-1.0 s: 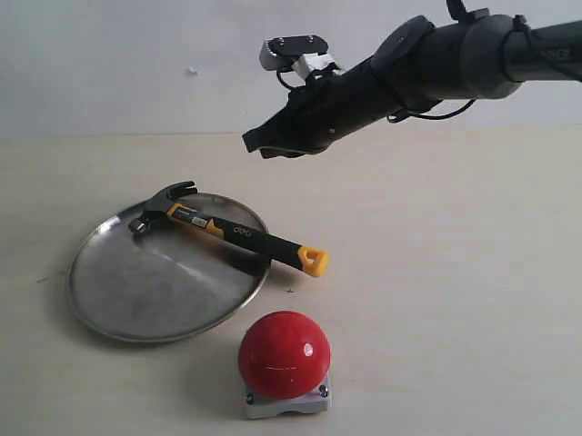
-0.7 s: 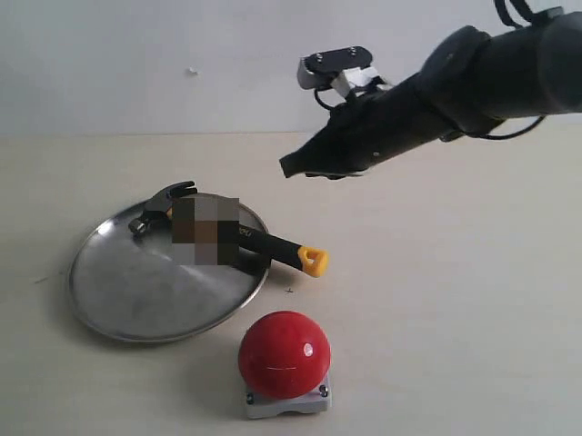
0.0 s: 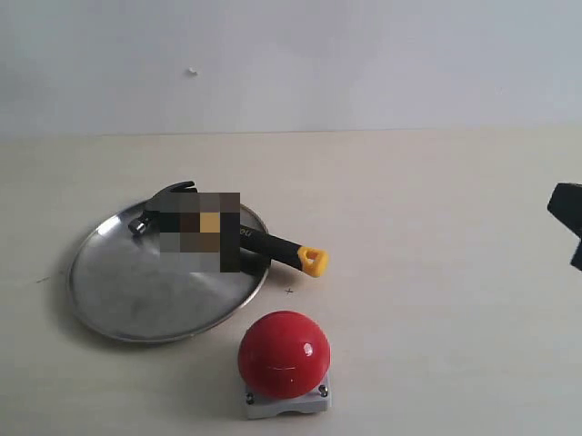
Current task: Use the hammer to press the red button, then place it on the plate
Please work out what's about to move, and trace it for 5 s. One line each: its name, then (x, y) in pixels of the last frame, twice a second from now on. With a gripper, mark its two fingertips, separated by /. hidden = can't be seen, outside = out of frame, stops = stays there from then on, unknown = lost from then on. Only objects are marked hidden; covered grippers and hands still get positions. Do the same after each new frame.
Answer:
robot's right gripper: (552, 201)/(552, 201) (573, 191)/(574, 192) outside outside outside stops

